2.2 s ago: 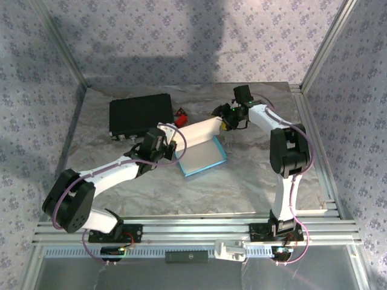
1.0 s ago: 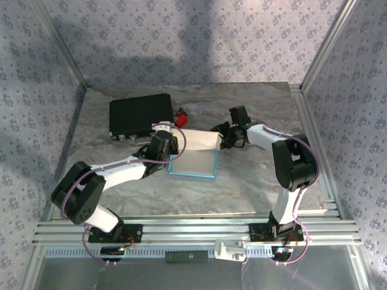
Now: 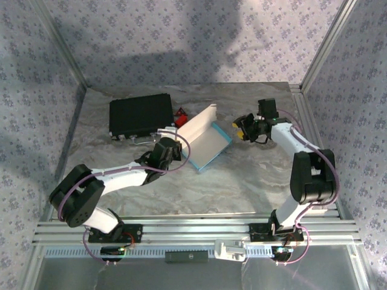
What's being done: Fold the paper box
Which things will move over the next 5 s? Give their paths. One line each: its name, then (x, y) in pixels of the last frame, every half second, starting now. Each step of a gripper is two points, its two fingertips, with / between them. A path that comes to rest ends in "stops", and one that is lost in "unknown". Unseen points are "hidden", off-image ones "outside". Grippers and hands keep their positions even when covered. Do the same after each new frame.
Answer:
blue paper box: (203, 138) (197, 141) (190, 144) (190, 145) (190, 146) (189, 146) (189, 146) (188, 148) (186, 151) (184, 154) (183, 158)
robot's left gripper: (176, 142)/(177, 142) (171, 140)/(171, 140) (163, 140)/(163, 140) (163, 139)/(163, 139) (163, 138)/(163, 138) (164, 136)/(164, 136) (164, 136)/(164, 136) (165, 134)/(165, 135) (163, 131)/(163, 131) (165, 136)/(165, 136) (164, 144)/(164, 144)
robot's right gripper: (234, 125)/(238, 133) (231, 111)/(234, 113) (224, 137)/(227, 137) (218, 123)/(222, 122) (212, 138)/(217, 136) (208, 133)/(211, 132) (210, 123)/(213, 121) (211, 126)/(213, 125) (208, 127)/(208, 127) (208, 138)/(208, 138) (208, 149)/(208, 149)

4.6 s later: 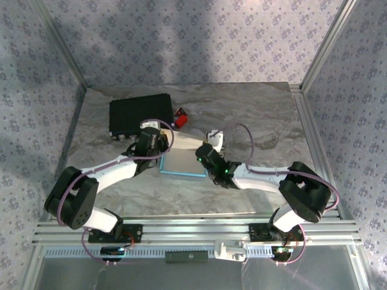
blue paper box: (183, 155) (183, 158) (183, 162) (183, 164) (182, 165) (182, 165) (182, 165) (183, 163) (185, 161) (187, 159) (188, 158)
robot's left gripper: (164, 138)/(165, 137) (164, 145)/(165, 145) (165, 148)/(165, 148) (164, 150)/(164, 150) (159, 166)/(167, 164) (147, 152)/(155, 148) (153, 150)/(161, 144) (161, 148)/(167, 144) (163, 152)/(167, 150) (164, 156)/(168, 154) (166, 160)/(169, 158)
robot's right gripper: (207, 142)/(207, 142) (208, 150)/(208, 150) (208, 153)/(208, 153) (208, 155)/(209, 155) (208, 157)/(208, 157) (208, 157)/(208, 157) (208, 156)/(209, 156) (208, 156)/(209, 156) (209, 157)/(209, 157) (210, 158)/(210, 158) (207, 160)/(217, 158)

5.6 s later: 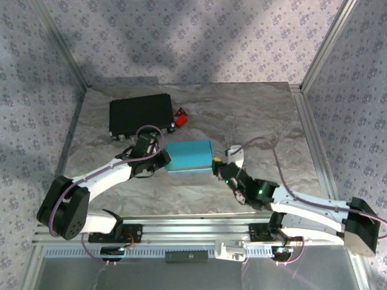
robot's right gripper: (216, 159)/(229, 157) (216, 147)/(225, 149) (210, 156)/(217, 158) (209, 155)/(213, 156) (211, 158)/(213, 159) (213, 159)/(215, 160) (213, 155)/(221, 157) (211, 159)/(219, 162) (210, 158)/(217, 161) (206, 155)/(212, 159) (205, 154)/(208, 157)

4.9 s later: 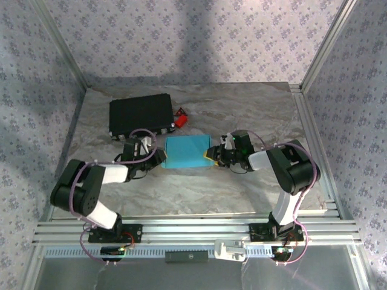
blue paper box: (188, 152) (195, 151) (202, 150) (208, 151) (205, 156) (198, 164) (194, 168) (192, 167) stops
robot's left gripper: (163, 158)/(166, 156) (169, 155)/(181, 162) (186, 149)/(195, 166) (198, 153)/(199, 158) (197, 155)/(198, 160) (186, 171)/(187, 175) (184, 166)/(186, 172) (184, 165)/(186, 171) (183, 165)/(185, 171) stops
robot's right gripper: (205, 155)/(208, 158) (213, 148)/(215, 152) (223, 153)/(226, 157) (225, 153)/(228, 158) (234, 137)/(240, 146) (231, 154)/(240, 159) (221, 161)/(231, 163) (216, 155)/(223, 157) (225, 151)/(233, 151) (217, 154)/(222, 151) (217, 153)/(220, 151)

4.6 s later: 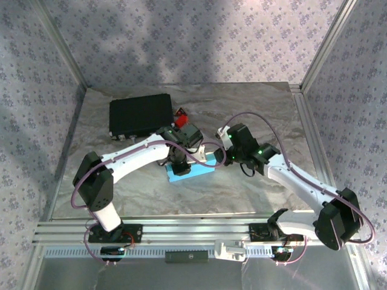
robot's left gripper: (182, 165)/(183, 171) (181, 164)/(183, 171) (181, 164)/(183, 171) (182, 164)/(184, 170) (182, 164)/(184, 171) (182, 163)/(184, 170) (181, 163)/(184, 170) (172, 143)/(182, 154) (147, 155)/(160, 163) (152, 155)/(159, 160) (157, 158)/(161, 161)
robot's right gripper: (217, 154)/(222, 151) (217, 153)/(220, 152) (216, 152)/(220, 149) (216, 152)/(217, 151) (214, 152)/(214, 152) stops

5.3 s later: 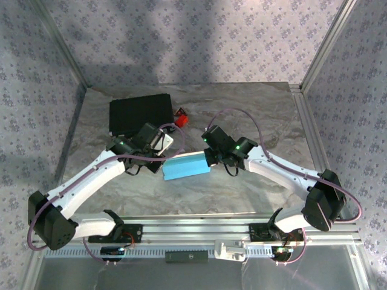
blue paper box: (186, 166) (186, 166) (187, 166) (188, 165) (189, 165) (189, 165) (189, 165) (190, 165) (192, 166) (194, 166) (197, 167)
robot's left gripper: (157, 159)/(161, 161) (161, 160)/(163, 162) (163, 160)/(163, 160) (164, 161)/(164, 161) (164, 159)/(164, 159) (164, 159)/(164, 159) (165, 159)/(165, 159) (165, 160)/(165, 160) (167, 161)/(167, 161) (170, 161)/(170, 161) (171, 161)/(171, 161)
robot's right gripper: (213, 154)/(213, 154) (212, 153)/(212, 153) (213, 153)/(213, 153) (213, 153)/(213, 153) (213, 154)/(213, 154) (213, 154)/(213, 154) (214, 154)/(214, 154) (214, 154)/(214, 154) (211, 160)/(217, 159) (214, 159)/(224, 160) (219, 157)/(228, 170)

